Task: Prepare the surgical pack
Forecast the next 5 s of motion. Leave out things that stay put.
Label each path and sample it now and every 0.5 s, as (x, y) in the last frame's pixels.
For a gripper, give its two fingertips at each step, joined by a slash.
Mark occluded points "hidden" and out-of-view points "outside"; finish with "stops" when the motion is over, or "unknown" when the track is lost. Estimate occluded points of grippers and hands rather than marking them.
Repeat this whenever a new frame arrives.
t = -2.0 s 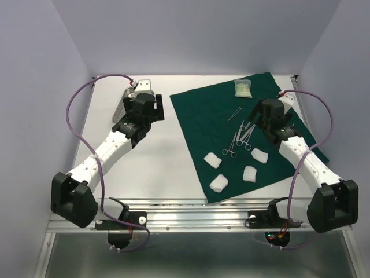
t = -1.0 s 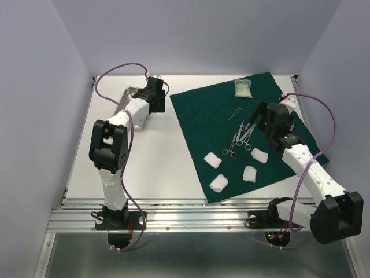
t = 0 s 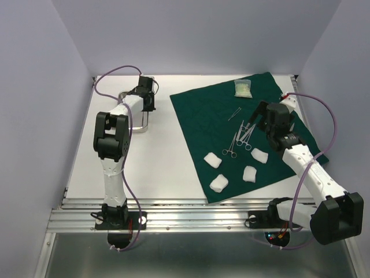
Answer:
steel tray: (132, 111) (140, 110) (168, 104) (170, 106) (180, 114) (185, 119) stops
short thin tweezers: (235, 114) (235, 114) (235, 114) (235, 114) (235, 114) (235, 114) (235, 114) (235, 114) (235, 114) (231, 119) (212, 130)
left gripper: (147, 110)/(150, 110) (153, 108)/(156, 108) (179, 105)/(183, 106) (181, 107)/(184, 108) (192, 113)/(198, 114) (192, 112)/(205, 113) (180, 104)/(200, 107) (168, 105)/(188, 107) (167, 107)/(188, 109) stops
right gripper: (249, 122)/(275, 134) (249, 122)/(275, 134) (249, 123)/(275, 135) (249, 123)/(275, 136) (249, 124)/(274, 135) (247, 123)/(266, 133) (239, 119)/(252, 126) (232, 114)/(239, 118) (233, 114)/(236, 116) (229, 117)/(233, 119) (211, 127)/(216, 129)

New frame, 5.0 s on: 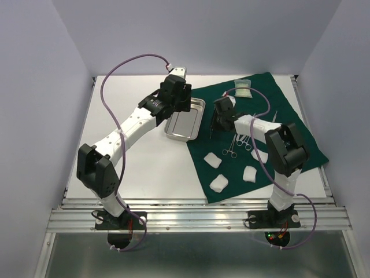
short thin tweezers: (212, 130) (212, 130) (212, 130) (212, 130) (212, 130) (211, 125) (194, 124) (176, 123) stops
left gripper: (167, 108)/(187, 110) (187, 115)/(203, 117) (207, 122)/(220, 125) (208, 128)/(217, 130) (210, 129)/(213, 129) (210, 123)/(213, 123) (192, 122)/(199, 123) (175, 120)/(184, 122) (175, 119)/(186, 121) (176, 118)/(187, 120) (177, 117)/(188, 119)
right gripper: (211, 127)/(216, 129) (228, 126)/(238, 132) (246, 125)/(260, 134) (246, 125)/(260, 134) (246, 125)/(260, 134) (246, 125)/(260, 134) (246, 124)/(260, 134) (246, 123)/(261, 133) (249, 124)/(263, 133) (252, 125)/(264, 133) (255, 126)/(266, 133)

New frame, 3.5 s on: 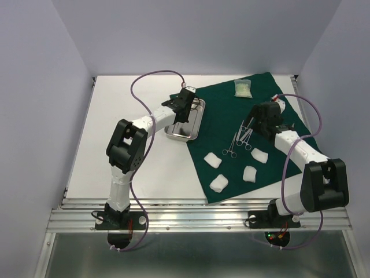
left gripper: (175, 120)/(184, 122) (175, 119)/(186, 121) (176, 118)/(187, 120) (177, 117)/(188, 119) (178, 116)/(189, 118) (179, 115)/(191, 117) (179, 114)/(192, 116) (180, 113)/(193, 115) (180, 113)/(194, 115) (181, 115)/(195, 117) (182, 115)/(196, 117)
right gripper: (246, 123)/(261, 133) (249, 124)/(263, 133) (252, 125)/(264, 133) (255, 126)/(266, 133) (258, 127)/(268, 133) (261, 128)/(270, 133) (263, 129)/(272, 133) (266, 130)/(274, 133) (266, 129)/(274, 132) (266, 130)/(273, 132) (269, 134)/(273, 135)

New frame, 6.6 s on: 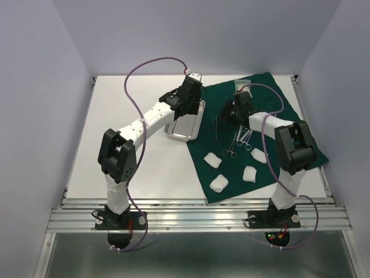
long thin tweezers: (215, 127) (215, 127) (215, 127) (216, 127) (212, 123) (195, 112) (175, 120) stops
left gripper: (183, 112)/(197, 114) (206, 122)/(219, 124) (212, 128)/(220, 130) (215, 131)/(219, 132) (210, 128)/(213, 128) (193, 115)/(198, 116) (174, 119)/(183, 121) (173, 115)/(183, 116) (171, 110)/(183, 111) stops
right gripper: (219, 120)/(229, 124) (257, 124)/(268, 132) (263, 127)/(275, 135) (261, 127)/(274, 136) (261, 128)/(273, 137) (259, 128)/(272, 137) (257, 129)/(269, 137) (246, 135)/(257, 141) (235, 140)/(245, 144) (228, 143)/(235, 146) (229, 141)/(233, 142)

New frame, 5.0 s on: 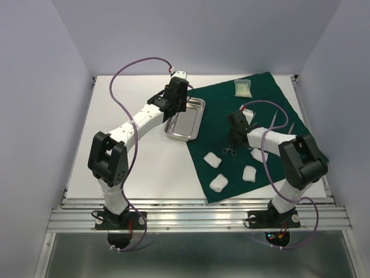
slim ring-handled forceps: (231, 144) (225, 135) (224, 137) (224, 137) (224, 137) (223, 137) (215, 133) (200, 127) (185, 121) (189, 126) (190, 127)
left gripper: (172, 110)/(184, 112) (172, 112)/(185, 114) (185, 114)/(198, 117) (213, 125)/(225, 128) (221, 130)/(230, 133) (222, 133)/(228, 135) (215, 131)/(218, 132) (200, 124)/(203, 125) (186, 118)/(190, 120) (187, 121)/(198, 123) (187, 114)/(199, 116)
right gripper: (230, 141)/(233, 142) (224, 132)/(228, 133) (225, 127)/(234, 131) (258, 127)/(270, 135) (256, 130)/(268, 138) (256, 130)/(268, 138) (256, 130)/(268, 138) (256, 130)/(268, 138) (256, 129)/(268, 137) (251, 131)/(262, 138) (248, 137)/(255, 140)

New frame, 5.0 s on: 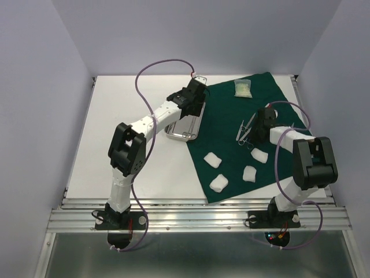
larger ring-handled forceps: (249, 137) (250, 136) (247, 132) (228, 129) (221, 131) (221, 131) (221, 131) (220, 129) (217, 124) (209, 119) (203, 115)
left gripper: (187, 114)/(199, 116) (187, 111)/(199, 113) (187, 111)/(199, 113) (188, 110)/(200, 112) (195, 110)/(207, 113) (214, 121)/(226, 123) (218, 128)/(226, 130) (218, 127)/(223, 128) (217, 122)/(220, 123) (209, 117)/(212, 119) (203, 114)/(206, 115)
right gripper: (247, 137)/(255, 141) (249, 135)/(253, 137) (246, 130)/(250, 132) (229, 126)/(234, 129) (230, 124)/(239, 130) (249, 123)/(261, 132) stops

